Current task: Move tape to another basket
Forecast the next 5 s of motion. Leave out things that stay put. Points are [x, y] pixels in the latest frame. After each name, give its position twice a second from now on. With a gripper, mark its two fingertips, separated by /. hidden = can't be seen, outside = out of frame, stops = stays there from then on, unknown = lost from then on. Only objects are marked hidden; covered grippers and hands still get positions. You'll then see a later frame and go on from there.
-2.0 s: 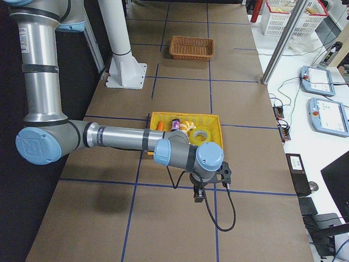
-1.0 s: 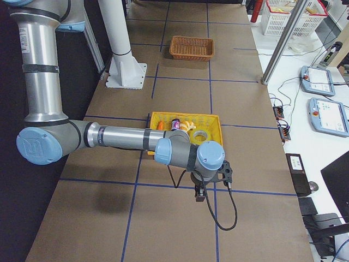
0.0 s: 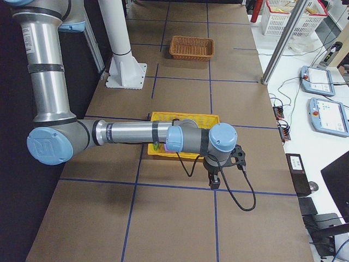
yellow tape roll: hidden hidden [200, 137] [200, 137] [200, 137] [200, 137] [201, 136] [202, 134] [203, 132] [207, 122] [211, 108]
robot's left gripper: outside outside outside outside outside outside outside outside outside outside outside/[202, 1]
robot's right gripper: [207, 164]/[211, 184] [209, 149]/[213, 167] [211, 129]/[215, 145] [212, 128]/[215, 143] [207, 135]/[211, 148] [203, 135]/[207, 148] [201, 139]/[206, 151] [202, 143]/[205, 150] [207, 142]/[208, 145] [212, 129]/[213, 133] [214, 109]/[214, 113]

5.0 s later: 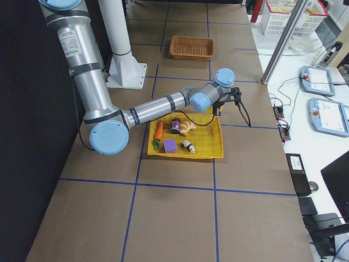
yellow tape roll: [211, 108] [205, 91] [200, 74] [192, 59] [182, 47] [177, 40] [174, 36] [172, 33] stops
robot's left gripper: outside/[202, 1] [209, 8]/[208, 12] [206, 26]/[208, 26] [198, 32]/[202, 29] [193, 33]/[199, 26] [186, 30]/[193, 21] [182, 31]/[189, 21] [177, 32]/[184, 22] [174, 32]/[181, 21] [174, 32]/[181, 21] [175, 31]/[180, 25]
robot's right gripper: [214, 109]/[214, 113] [209, 91]/[209, 94] [201, 79]/[200, 83] [191, 65]/[191, 69] [181, 53]/[181, 56] [175, 44]/[174, 48] [173, 41]/[172, 44] stops

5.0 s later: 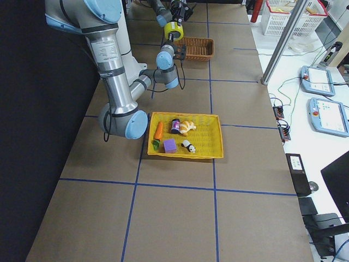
yellow tape roll: [174, 31] [174, 30] [179, 26] [186, 24] [191, 27] [193, 33] [195, 38] [193, 43] [192, 46] [192, 48] [193, 49]
robot's left gripper: [175, 31]/[180, 25] [176, 30]/[178, 28] [182, 25]/[184, 22] [190, 23]/[192, 21] [194, 29]/[195, 29] [196, 36]/[197, 36] [197, 43]/[198, 43] [193, 48]/[194, 49] [192, 48]/[193, 50] [195, 33]/[195, 39] [202, 19]/[201, 24]
robot's right gripper: [172, 38]/[172, 43] [172, 34]/[170, 48] [173, 34]/[171, 48] [179, 40]/[177, 54] [192, 53]/[190, 68] [199, 71]/[198, 85] [206, 91]/[207, 104] [215, 110]/[220, 124] [216, 122]/[222, 137] [212, 130]/[218, 146] [200, 153]/[205, 172]

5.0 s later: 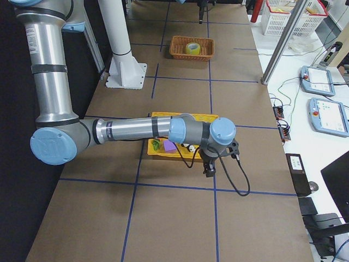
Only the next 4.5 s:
robot's left gripper: [202, 19]/[201, 24] [206, 4]/[205, 10] outside/[202, 1] outside stops
robot's right gripper: [200, 153]/[205, 172] [191, 171]/[193, 191] [198, 164]/[201, 184] [199, 161]/[202, 181] [198, 166]/[200, 186] stops

